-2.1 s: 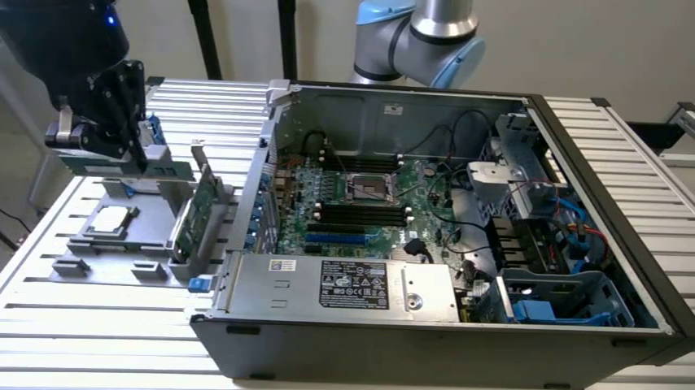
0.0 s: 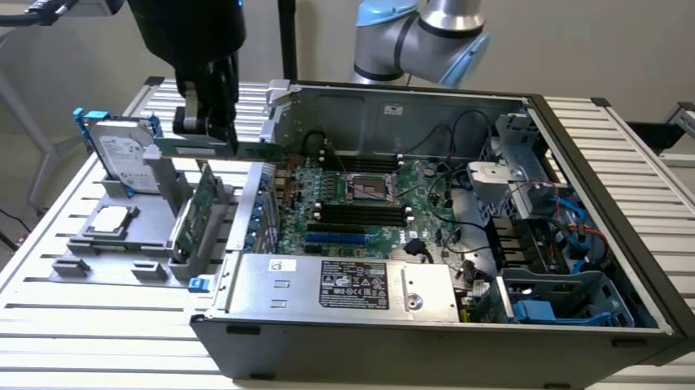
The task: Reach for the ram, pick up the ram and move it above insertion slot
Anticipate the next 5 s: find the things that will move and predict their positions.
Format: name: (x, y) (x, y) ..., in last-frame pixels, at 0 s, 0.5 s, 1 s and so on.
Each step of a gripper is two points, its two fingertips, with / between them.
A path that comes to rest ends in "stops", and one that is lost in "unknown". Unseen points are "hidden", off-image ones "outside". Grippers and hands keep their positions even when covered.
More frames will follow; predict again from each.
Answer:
green RAM stick: (218, 149) (241, 149) (264, 147) (285, 147) (305, 147) (325, 147) (339, 147) (350, 147) (355, 148) (359, 148) (363, 148)
gripper: (254, 149)/(254, 151) (276, 147)/(276, 150) (298, 147)/(298, 149) (319, 147)/(319, 150) (339, 148)/(340, 150) (359, 148)/(359, 151) (371, 146)/(371, 149) (380, 147)/(380, 149) (385, 148)/(386, 151) (390, 149)/(391, 151) (392, 148)/(392, 151)

